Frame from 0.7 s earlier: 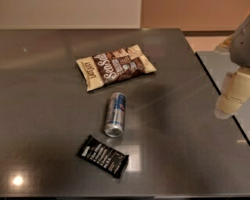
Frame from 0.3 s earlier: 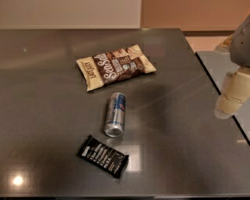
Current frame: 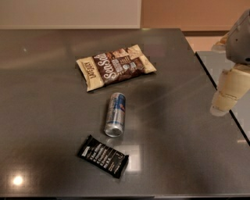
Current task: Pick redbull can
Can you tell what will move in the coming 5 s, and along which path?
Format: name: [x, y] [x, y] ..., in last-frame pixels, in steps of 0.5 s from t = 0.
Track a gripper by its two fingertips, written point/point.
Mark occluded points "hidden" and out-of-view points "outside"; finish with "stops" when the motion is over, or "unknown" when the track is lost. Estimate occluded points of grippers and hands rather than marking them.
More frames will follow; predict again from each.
robot gripper: [217, 114]/[212, 50] [188, 105]/[196, 48] [161, 96]/[182, 45] [145, 89]/[176, 45] [136, 85]/[174, 47] [131, 84]/[173, 49] [125, 82]/[171, 52] [120, 82]/[170, 55] [114, 82]/[166, 59] [107, 84]/[162, 66] [101, 89]/[157, 74]

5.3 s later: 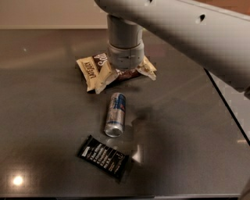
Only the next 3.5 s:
silver and blue Red Bull can: [116, 114] [116, 114] [116, 114] [117, 115] [120, 115] [126, 104] [132, 94] [136, 87]
robot gripper: [97, 93]/[155, 79] [92, 100]/[151, 87] [88, 107]/[148, 95] [96, 112]/[139, 104] [109, 114]/[130, 110] [114, 103]/[136, 99] [120, 92]/[142, 88] [124, 85]/[146, 81]

